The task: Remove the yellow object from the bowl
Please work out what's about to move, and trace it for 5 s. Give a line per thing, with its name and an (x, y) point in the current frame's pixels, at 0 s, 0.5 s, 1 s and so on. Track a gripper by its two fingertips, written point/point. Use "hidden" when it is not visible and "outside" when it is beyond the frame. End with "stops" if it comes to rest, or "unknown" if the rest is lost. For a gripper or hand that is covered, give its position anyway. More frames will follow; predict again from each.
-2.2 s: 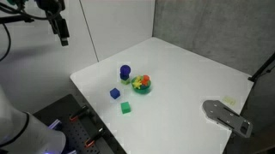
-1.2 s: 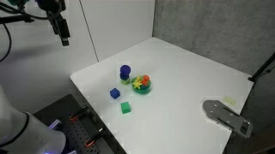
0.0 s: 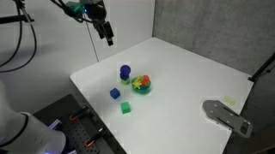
gripper: (111, 46)/(103, 39) (121, 55)/(113, 48) (127, 63)/(120, 56) (128, 64)/(121, 57) (135, 63)/(127, 56) (139, 71)/(132, 64) (142, 80)/(135, 74) (141, 86)/(135, 80) stops

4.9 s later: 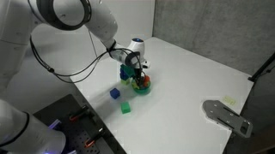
yellow spiky star toy: (136, 85) (136, 84) (137, 84) (139, 83) (142, 80) (149, 80) (147, 97) stops
gripper: (140, 86)/(134, 79) (140, 87)/(135, 81) (140, 85)/(137, 82) (139, 82)/(138, 80) (140, 78)/(140, 77) (149, 76)/(148, 76) (158, 88)/(156, 85) (160, 90)/(154, 83) (157, 80)/(150, 73) (146, 73)/(137, 66) (130, 62)/(122, 56)

